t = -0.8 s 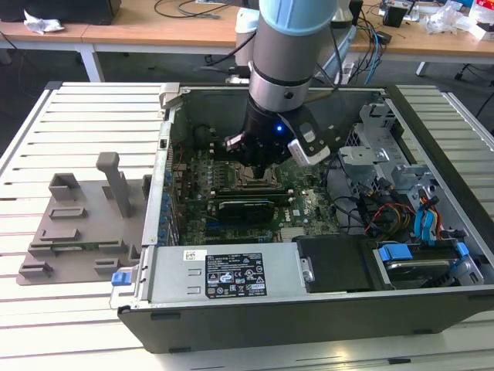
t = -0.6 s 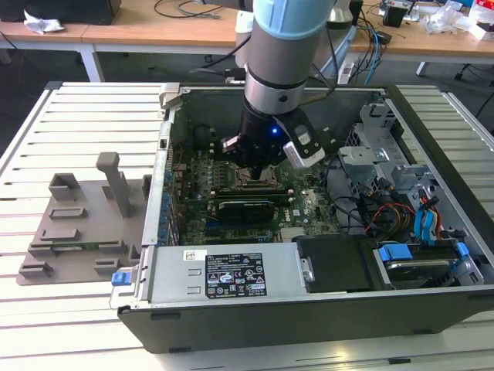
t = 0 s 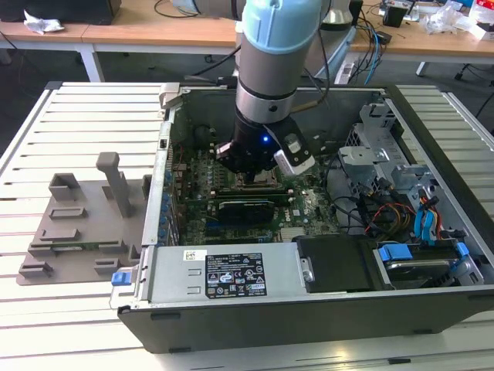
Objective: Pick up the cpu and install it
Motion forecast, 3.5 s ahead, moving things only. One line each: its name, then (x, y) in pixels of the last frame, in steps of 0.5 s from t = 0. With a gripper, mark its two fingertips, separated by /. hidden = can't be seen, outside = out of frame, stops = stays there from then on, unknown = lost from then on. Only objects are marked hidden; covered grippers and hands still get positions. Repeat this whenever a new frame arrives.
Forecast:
gripper: (249, 181)/(249, 181) (240, 187)/(240, 187) (233, 190)/(233, 190) (233, 189)/(233, 190) (233, 187)/(233, 187) (240, 185)/(240, 185) (253, 178)/(253, 178) (255, 174)/(255, 174)

